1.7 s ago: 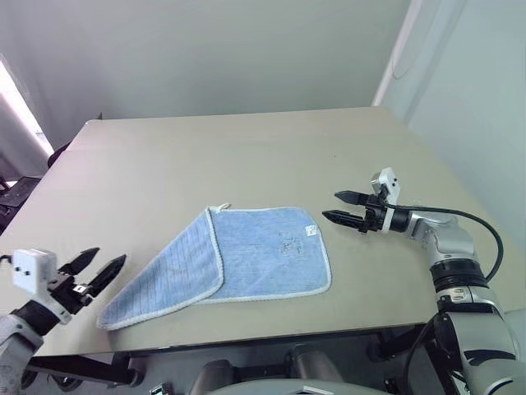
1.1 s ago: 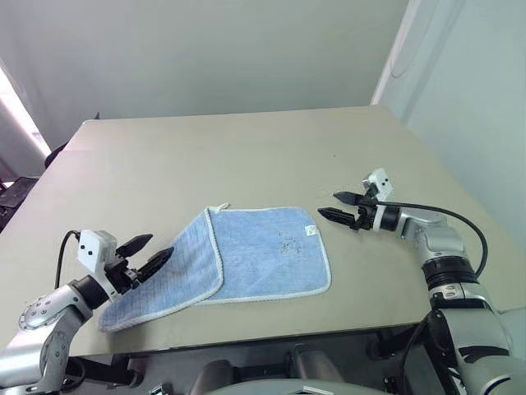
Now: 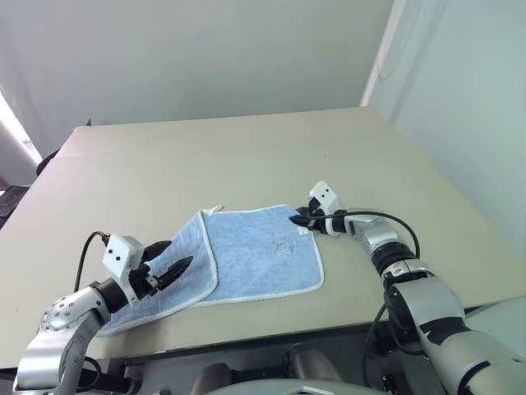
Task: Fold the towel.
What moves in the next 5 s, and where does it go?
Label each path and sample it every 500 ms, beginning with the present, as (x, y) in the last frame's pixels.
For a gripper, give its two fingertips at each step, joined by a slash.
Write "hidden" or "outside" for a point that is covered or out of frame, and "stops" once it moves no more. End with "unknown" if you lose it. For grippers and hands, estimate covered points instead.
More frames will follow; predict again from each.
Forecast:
light blue towel: (225, 262) (226, 261) (225, 254) (220, 222) (216, 190) (215, 168) (219, 192) (219, 243) (220, 254) (221, 247) (222, 246)
left gripper: (172, 241)/(193, 256) (194, 257)/(212, 276) (200, 257)/(215, 277) (163, 206)/(174, 219) (127, 156)/(132, 161) (110, 138)/(113, 140) (112, 188)/(114, 191) (108, 241)/(110, 244) (112, 248)/(114, 250) (116, 228)/(122, 231) (95, 207)/(120, 214)
right gripper: (296, 209)/(288, 218) (294, 210)/(290, 214) (294, 204)/(292, 206) (301, 176)/(299, 177) (308, 147)/(306, 149) (319, 136)/(316, 138) (328, 167)/(324, 170) (336, 234)/(332, 238) (332, 244)/(328, 247) (322, 223)/(318, 225) (328, 210)/(324, 211)

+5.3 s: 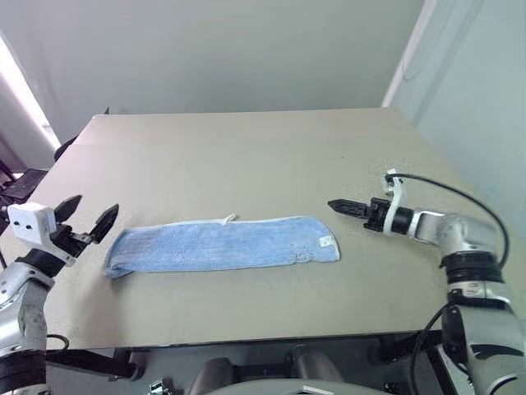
light blue towel: (222, 245) (220, 245) (217, 245) (214, 246) (228, 245) (267, 244) (246, 248) (235, 250) stops
left gripper: (81, 195)/(118, 204) (156, 208)/(182, 232) (187, 239)/(206, 267) (192, 238)/(211, 266) (181, 240)/(202, 266) (178, 239)/(200, 263) (177, 240)/(199, 264) (175, 238)/(198, 261) (170, 237)/(194, 259) (163, 235)/(187, 256) (124, 241)/(150, 247)
right gripper: (332, 202)/(327, 203) (340, 245)/(335, 234) (322, 258)/(314, 241) (314, 249)/(306, 235) (330, 235)/(328, 234) (355, 231)/(353, 229) (298, 241)/(296, 241) (258, 252)/(256, 257) (251, 244)/(247, 259) (245, 239)/(240, 262) (252, 220)/(246, 239)

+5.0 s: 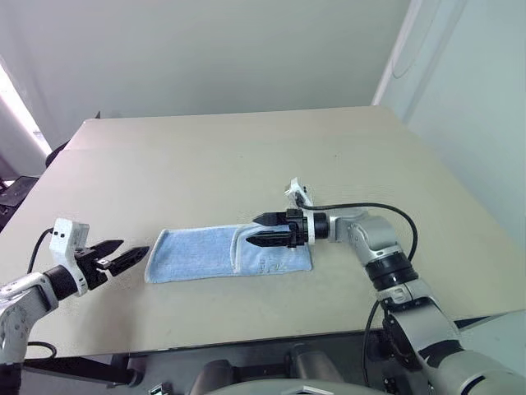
light blue towel: (231, 251) (231, 251) (233, 251) (178, 250) (207, 248) (220, 248) (218, 248) (215, 249) (219, 248) stops
left gripper: (124, 241)/(150, 247) (167, 263)/(173, 265) (169, 263)/(171, 264) (108, 253)/(109, 255) (185, 235)/(187, 238) (230, 248)/(232, 250) (235, 240)/(247, 254) (182, 207)/(199, 228) (162, 244)/(180, 262) (179, 244)/(181, 246) (205, 225)/(206, 226)
right gripper: (252, 220)/(246, 239) (255, 224)/(245, 235) (258, 227)/(247, 239) (269, 218)/(261, 230) (272, 221)/(261, 235) (280, 225)/(267, 239) stops

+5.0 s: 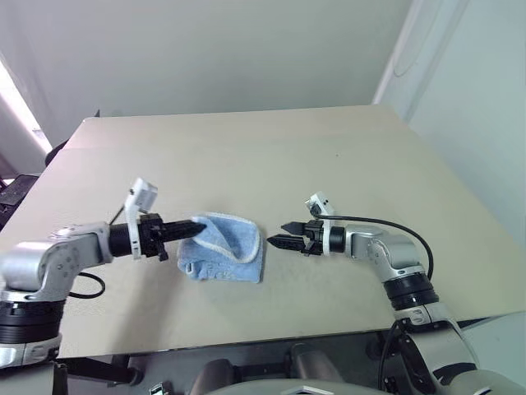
light blue towel: (221, 249) (223, 249) (223, 249) (228, 250) (226, 249) (230, 249) (228, 247) (226, 247) (217, 248) (213, 248) (223, 230)
left gripper: (205, 225)/(206, 226) (226, 233)/(228, 235) (238, 234)/(239, 235) (257, 239)/(266, 249) (247, 214)/(254, 230) (247, 239)/(251, 254) (245, 228)/(250, 244) (211, 239)/(217, 256) (207, 237)/(215, 254) (188, 222)/(198, 238) (162, 229)/(174, 242)
right gripper: (281, 227)/(267, 239) (280, 230)/(266, 241) (279, 229)/(266, 240) (277, 227)/(264, 238) (284, 221)/(271, 235) (286, 224)/(273, 236) (284, 236)/(271, 244) (260, 252)/(254, 248) (238, 248)/(233, 245) (233, 248)/(231, 246) (241, 231)/(239, 229)

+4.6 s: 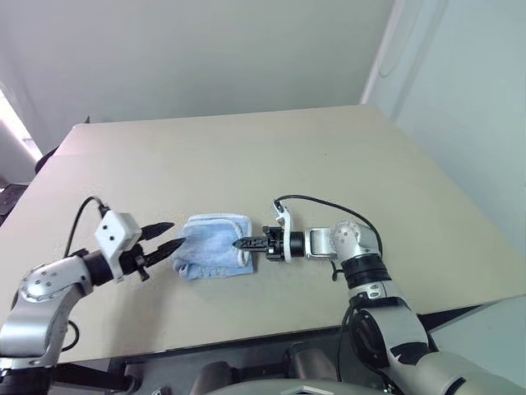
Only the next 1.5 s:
light blue towel: (214, 246) (226, 226) (238, 206) (245, 193)
left gripper: (174, 224)/(186, 238) (159, 231)/(172, 243) (143, 238)/(157, 249) (136, 240)/(151, 250)
right gripper: (234, 245)/(233, 244) (242, 227)/(241, 225) (251, 209)/(249, 207) (257, 200)/(251, 194)

